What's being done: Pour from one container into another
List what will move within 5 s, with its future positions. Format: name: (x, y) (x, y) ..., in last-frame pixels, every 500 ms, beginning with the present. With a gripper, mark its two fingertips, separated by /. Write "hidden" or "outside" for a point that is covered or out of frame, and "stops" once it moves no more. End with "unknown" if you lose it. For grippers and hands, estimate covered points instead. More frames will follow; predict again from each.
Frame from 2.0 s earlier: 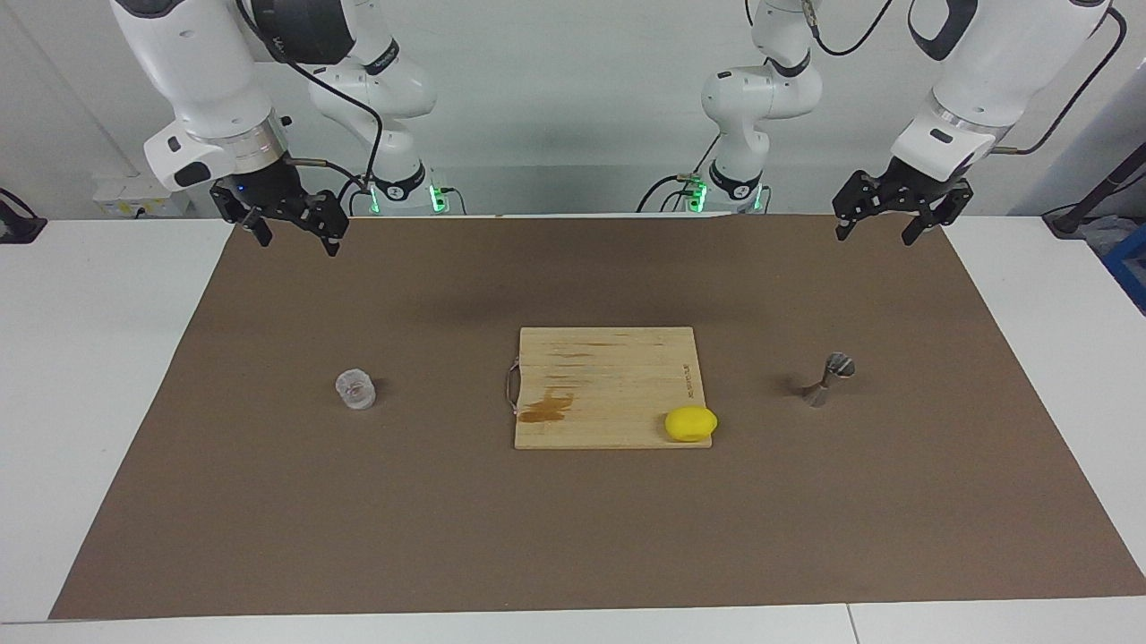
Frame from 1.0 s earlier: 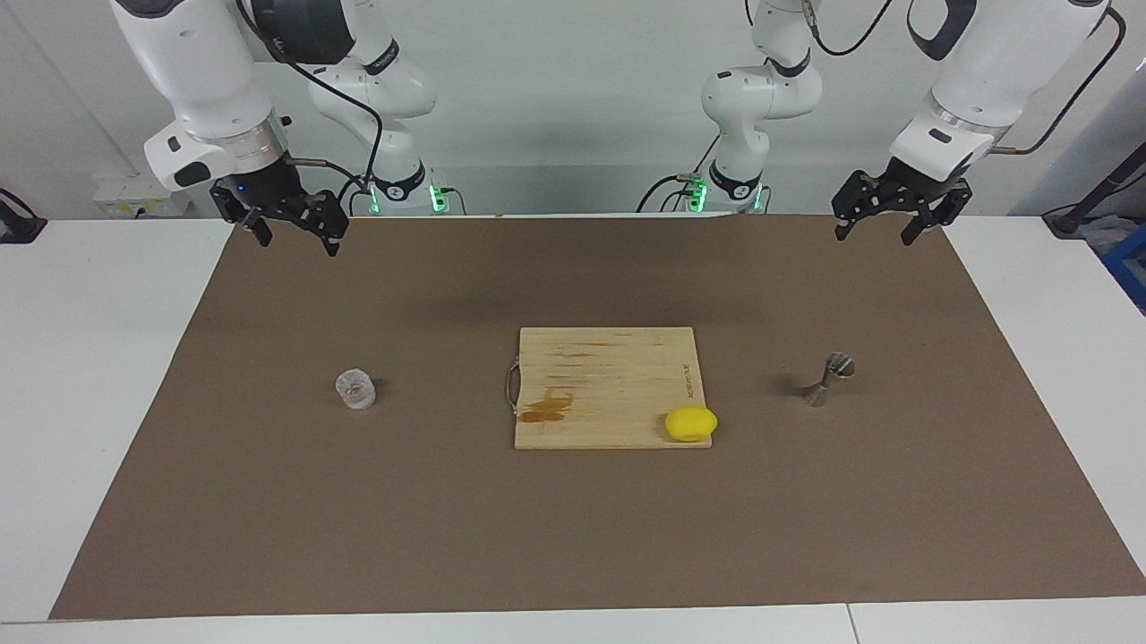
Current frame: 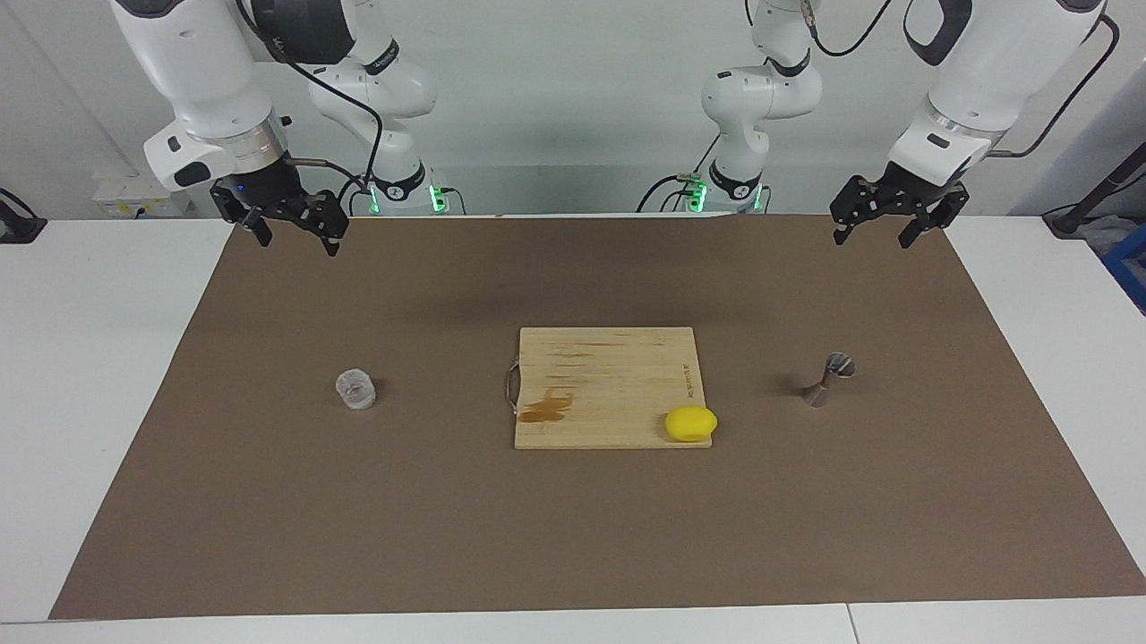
robot's left gripper: (842, 242)/(902, 243) (841, 271)/(895, 268) (876, 313)/(900, 291) (889, 351)/(874, 311) (874, 362)/(848, 319) (884, 380)/(848, 338) (870, 380)/(836, 338) (862, 386)/(827, 344) (854, 384)/(825, 349) (849, 380)/(825, 352) (844, 378)/(826, 356)

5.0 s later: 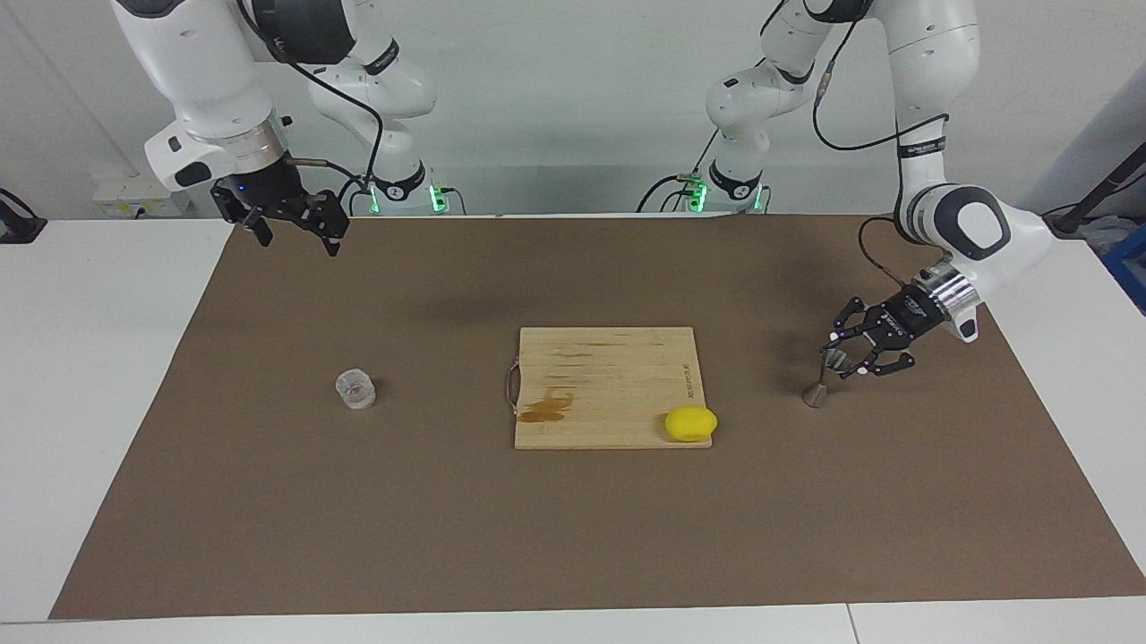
metal jigger: (825, 377) (824, 377) (814, 372) (701, 362) (613, 368) (575, 369) (562, 374) stops
robot's left gripper: (844, 378)/(826, 356) (845, 377)/(826, 356) (814, 371)/(797, 347) (712, 360)/(698, 335) (623, 368)/(606, 345) (587, 369)/(569, 347) (572, 380)/(555, 358) (564, 378)/(547, 356) stops
robot's right gripper: (270, 241)/(333, 250) (270, 241)/(333, 250) (270, 241)/(332, 250) (270, 241)/(332, 250) (270, 241)/(332, 250) (270, 241)/(331, 250) (269, 241)/(324, 256) (282, 246)/(320, 273) (282, 295)/(297, 333) (294, 350)/(294, 393) (307, 373)/(300, 418)

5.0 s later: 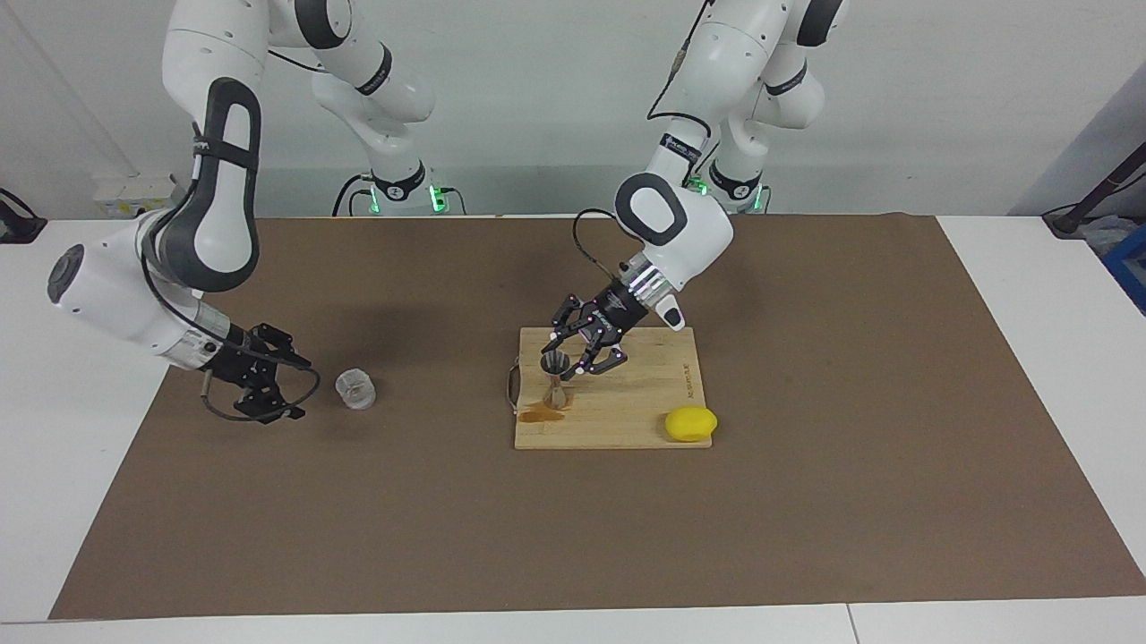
small clear glass: (355, 388) (355, 388) (355, 388) (355, 388) (355, 388) (355, 388) (355, 388) (354, 384) (361, 374) (392, 366) (444, 365)
robot's left gripper: (569, 384)/(543, 351) (554, 366)/(525, 324) (574, 360)/(543, 317) (588, 356)/(571, 312) (621, 350)/(621, 310) (644, 352)/(660, 324) (664, 351)/(700, 344) (716, 352)/(764, 350) (816, 318)/(868, 326) (853, 267)/(913, 273) (856, 227)/(918, 233)
robot's right gripper: (307, 375)/(300, 420) (329, 386)/(321, 432) (341, 380)/(335, 425) (347, 374)/(344, 417) (363, 368)/(361, 410) (367, 371)/(362, 413) (370, 377)/(365, 411) (370, 384)/(365, 407) (382, 369)/(376, 393) (407, 363)/(404, 388) (446, 367)/(441, 395)

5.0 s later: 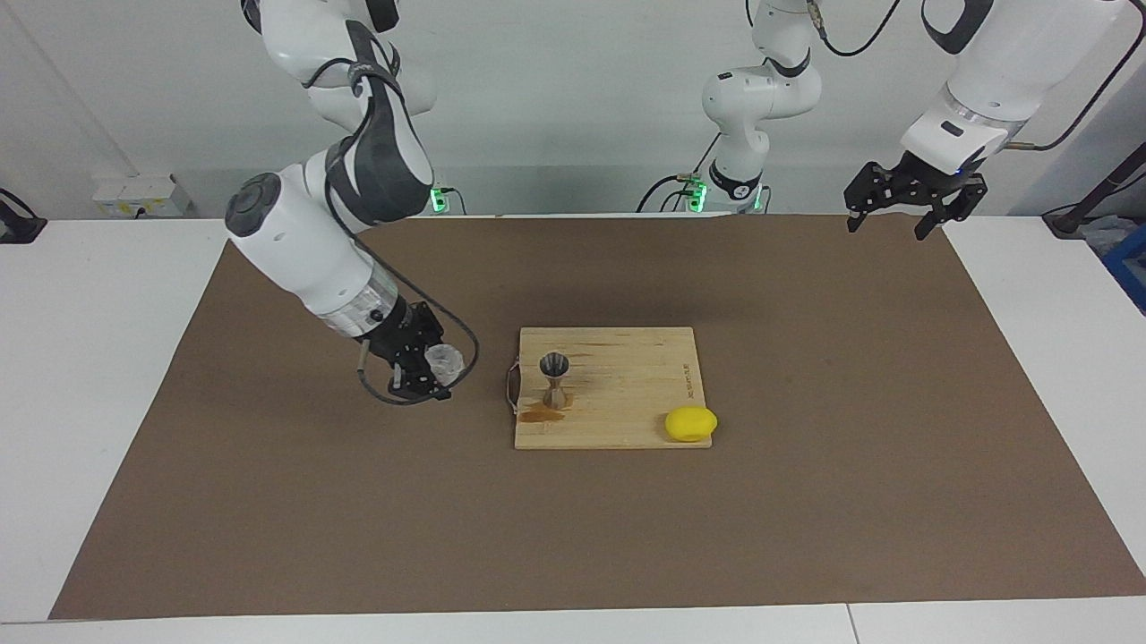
small clear glass: (442, 365) (495, 371) (515, 372) (521, 378) (523, 379) (523, 377) (525, 375) (525, 370) stops
robot's right gripper: (442, 367)/(438, 394) (494, 375)/(494, 402) (512, 375)/(517, 401) (525, 377)/(534, 401) (517, 378)/(526, 402) (521, 375)/(532, 398) (520, 371)/(532, 394) stops

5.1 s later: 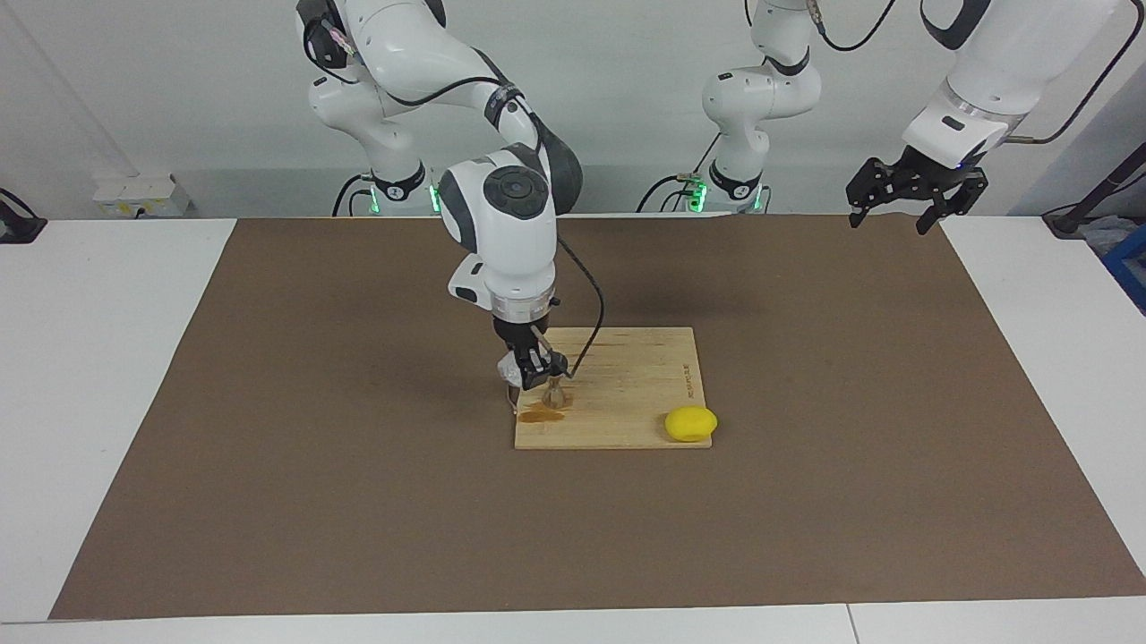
small clear glass: (518, 367) (489, 374) (438, 379) (383, 378) (352, 379) stops
robot's right gripper: (517, 363)/(529, 386) (497, 370)/(505, 395) (445, 380)/(448, 406) (391, 377)/(390, 401) (363, 378)/(360, 399) (367, 377)/(364, 398) (363, 371)/(359, 403) (337, 362)/(333, 401) (294, 339)/(301, 376) (321, 318)/(356, 343) (304, 291)/(355, 303)

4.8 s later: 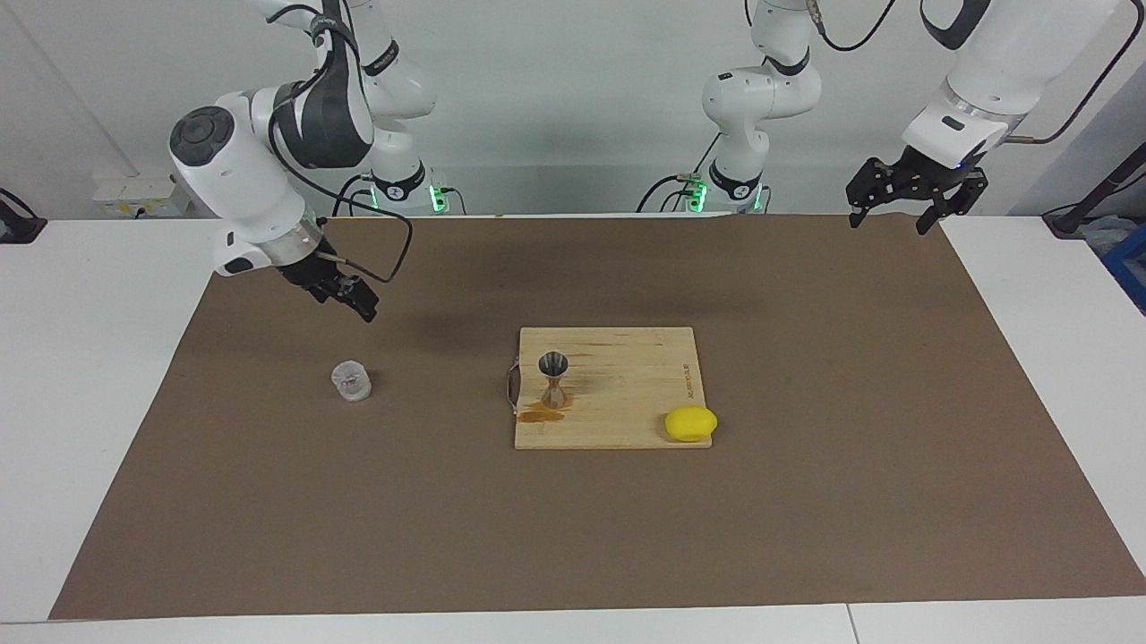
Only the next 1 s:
robot's right gripper: (319, 295)/(366, 310) (287, 270)/(342, 282) (284, 249)/(344, 260)

